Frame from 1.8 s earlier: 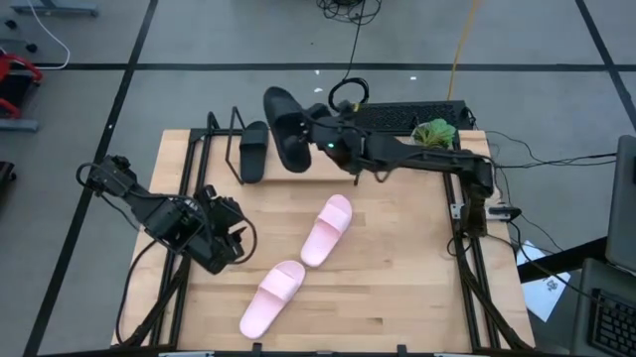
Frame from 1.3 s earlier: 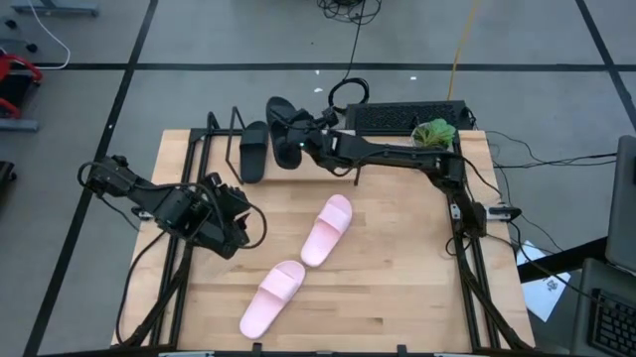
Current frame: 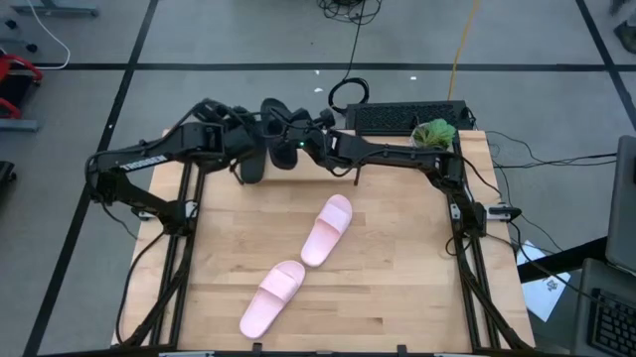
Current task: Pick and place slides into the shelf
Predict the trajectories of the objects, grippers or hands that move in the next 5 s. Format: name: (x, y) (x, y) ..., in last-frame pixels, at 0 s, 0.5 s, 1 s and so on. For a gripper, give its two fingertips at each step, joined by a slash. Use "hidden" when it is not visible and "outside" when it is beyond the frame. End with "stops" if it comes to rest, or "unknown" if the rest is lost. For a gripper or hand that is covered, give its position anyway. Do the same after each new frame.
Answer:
black slide sandal: (279, 134) (282, 135) (290, 141) (291, 147) (289, 152) (289, 155) (286, 157) (286, 157) (282, 158) (278, 159) (277, 160)
robot's left gripper: (231, 108)/(246, 121) (218, 92)/(232, 104) (195, 80)/(212, 90) (201, 78)/(218, 87) (205, 76)/(222, 86) (206, 76)/(223, 85) (206, 75)/(223, 86) (206, 75)/(223, 86) (210, 77)/(227, 88) (212, 81)/(227, 93) (228, 114)/(240, 128)
robot's right gripper: (292, 118)/(292, 118) (295, 120)/(295, 120) (298, 131)/(298, 131) (300, 133)/(300, 133) (298, 136)/(298, 136) (300, 141)/(300, 141) (290, 147)/(293, 145) (285, 151)/(293, 145) (273, 152)/(282, 144) (275, 146)/(284, 138) (295, 105)/(305, 95)

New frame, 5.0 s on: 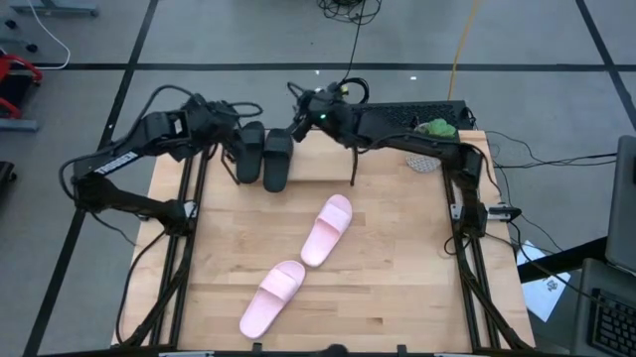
robot's left gripper: (228, 114)/(240, 128) (262, 142)/(268, 159) (273, 149)/(276, 164) (275, 143)/(278, 158) (277, 140)/(279, 155) (276, 135)/(279, 149) (273, 131)/(277, 145) (276, 129)/(279, 143) (279, 139)/(280, 153) (279, 132)/(281, 147) (277, 129)/(279, 144)
robot's right gripper: (295, 105)/(305, 95) (335, 76)/(348, 64) (360, 67)/(373, 55) (354, 76)/(365, 65) stops

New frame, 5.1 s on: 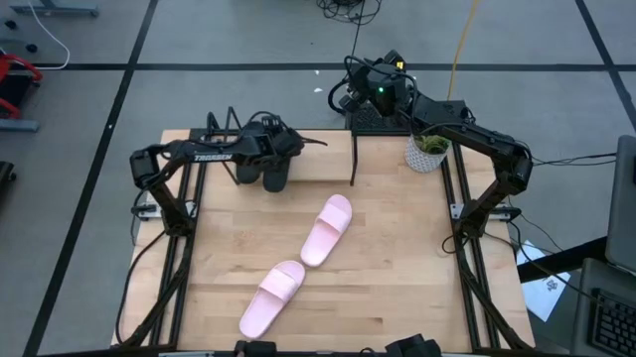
robot's left gripper: (279, 130)/(280, 144) (282, 128)/(283, 141) (283, 136)/(283, 136) (282, 133)/(282, 133) (276, 144)/(276, 151) (275, 147)/(276, 163) (277, 143)/(279, 157) (278, 141)/(279, 152) (278, 140)/(278, 149) (281, 141)/(281, 142) (278, 134)/(278, 135)

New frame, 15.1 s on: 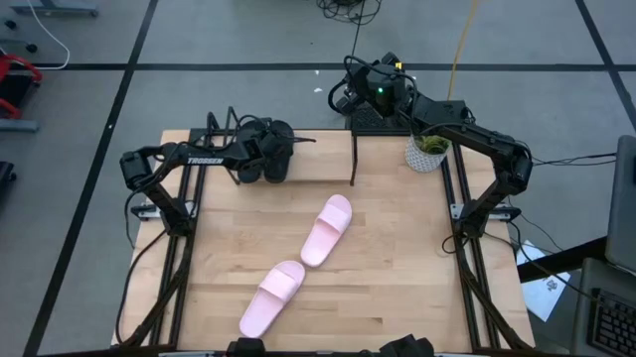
robot's left gripper: (276, 135)/(277, 140) (275, 136)/(276, 141) (274, 135)/(277, 142) (276, 135)/(279, 148) (277, 136)/(279, 149) (273, 133)/(277, 145) (186, 111)/(204, 124) (187, 119)/(204, 135) (190, 122)/(207, 138) stops
robot's right gripper: (347, 76)/(359, 64) (347, 76)/(359, 65) (347, 76)/(359, 64) (347, 76)/(359, 65) (347, 76)/(359, 65) (347, 76)/(359, 65) (316, 134)/(321, 121) (328, 231)/(326, 215) (325, 238)/(326, 223) (327, 235)/(329, 221) (338, 231)/(343, 219)

